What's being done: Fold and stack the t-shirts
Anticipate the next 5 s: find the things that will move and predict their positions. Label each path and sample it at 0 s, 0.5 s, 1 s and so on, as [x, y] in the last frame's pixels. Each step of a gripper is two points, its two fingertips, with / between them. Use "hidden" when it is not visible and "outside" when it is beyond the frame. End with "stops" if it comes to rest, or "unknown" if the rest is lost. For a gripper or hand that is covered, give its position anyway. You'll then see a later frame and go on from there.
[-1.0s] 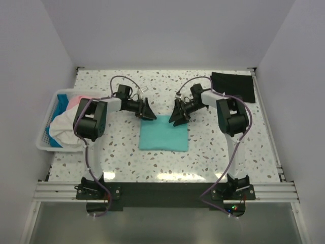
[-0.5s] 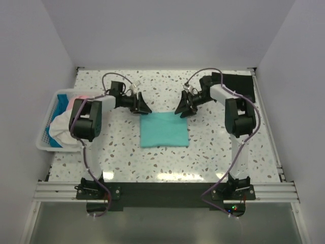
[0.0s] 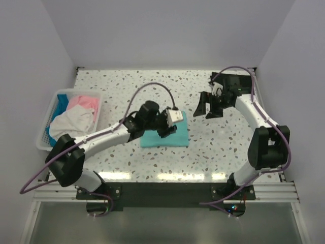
folded teal t-shirt: [164, 129] [164, 129] [164, 129] [163, 128] [163, 128] [174, 106] [196, 93] [208, 86] [217, 79] [221, 79] [226, 84]
robot's left gripper: [172, 121]/[175, 131] [182, 143]/[182, 149] [184, 143]/[184, 144] [184, 137]/[184, 137] [185, 136]/[185, 136] [175, 119]/[178, 135] [165, 122]/[170, 138] [163, 123]/[169, 138] stops
robot's right gripper: [193, 116]/[205, 118] [195, 129]/[207, 133] [192, 130]/[204, 135] [185, 129]/[193, 135] [178, 127]/[181, 131] [182, 108]/[183, 108] [204, 88]/[205, 88] [218, 82]/[218, 82] [223, 71]/[224, 71] [230, 71]/[230, 71] [235, 80]/[235, 80]

